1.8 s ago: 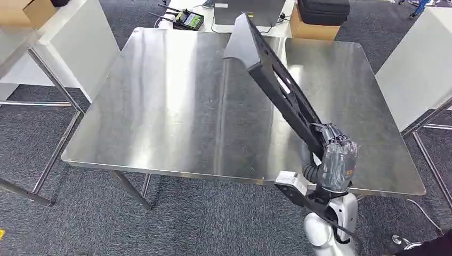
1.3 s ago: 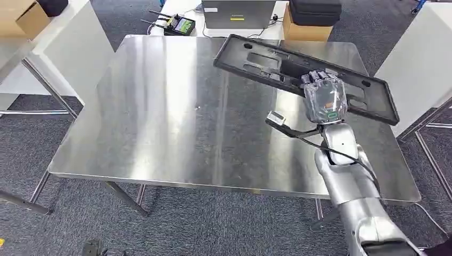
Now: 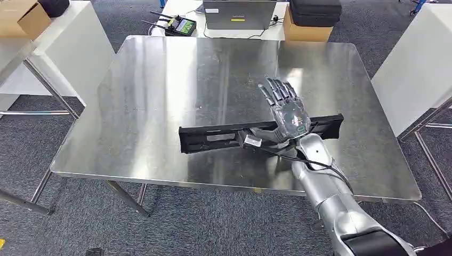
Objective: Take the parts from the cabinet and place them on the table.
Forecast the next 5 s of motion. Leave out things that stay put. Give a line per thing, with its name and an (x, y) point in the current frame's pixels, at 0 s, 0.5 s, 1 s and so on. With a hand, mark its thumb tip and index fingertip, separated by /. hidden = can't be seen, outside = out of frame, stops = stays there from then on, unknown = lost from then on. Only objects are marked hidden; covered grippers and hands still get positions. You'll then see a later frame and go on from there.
black plastic license plate holder: (261, 134) (278, 134) (276, 130) (276, 130) (276, 130) (277, 130) (279, 130) (274, 128) (269, 122) (269, 113) (267, 104)
right robot hand: (251, 130)/(259, 86) (273, 117)/(292, 82) (286, 120)/(307, 97) (299, 117)/(313, 81) (381, 136)/(385, 80) (451, 222)/(448, 131) (451, 216)/(444, 137) (451, 213)/(442, 141) (451, 218)/(446, 145) (451, 221)/(444, 150) (447, 212)/(432, 147)

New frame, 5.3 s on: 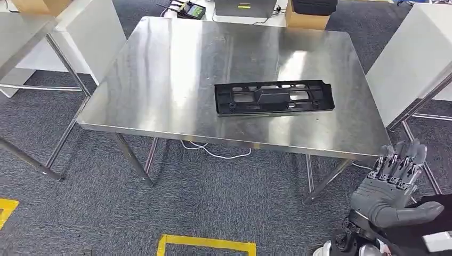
black plastic license plate holder: (273, 98) (268, 88) (268, 77) (270, 67) (273, 56) (266, 48) (270, 39) (260, 35) (237, 28) (197, 30) (152, 33)
right robot hand: (441, 206)/(423, 146) (407, 190)/(390, 142) outside outside outside outside outside outside outside outside outside
human hand on the left: outside (448, 153)/(440, 146) (421, 154)/(416, 148) (388, 155)/(385, 150) (374, 147)/(372, 143) (365, 135)/(363, 131) (364, 125)/(362, 122) (354, 115)/(353, 112) (332, 101)/(330, 98) (298, 90)/(296, 87) (262, 80)/(260, 77)
human hand on the right: outside outside outside outside outside outside outside outside (430, 162)/(443, 175) (398, 141)/(408, 153) (358, 116)/(365, 125)

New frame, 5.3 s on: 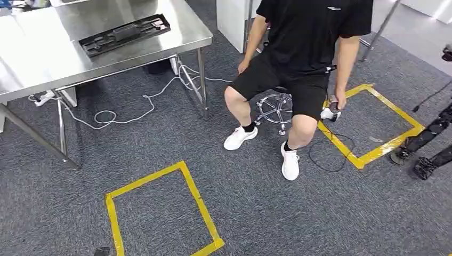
black plastic license plate holder: (125, 35) (66, 50) (24, 60) (2, 69) hidden hidden hidden hidden hidden hidden hidden
human hand on the left: (241, 74)/(239, 71) (196, 76)/(194, 74) (160, 80)/(158, 78) (120, 90)/(117, 89) (85, 100)/(82, 100) outside outside outside outside outside outside
human hand on the right: (334, 100)/(339, 109) (289, 89)/(293, 97) (253, 81)/(257, 88) (213, 78)/(218, 84) (182, 78)/(187, 84) (142, 92)/(148, 98) (103, 107)/(108, 112) (71, 118)/(76, 124) outside outside outside

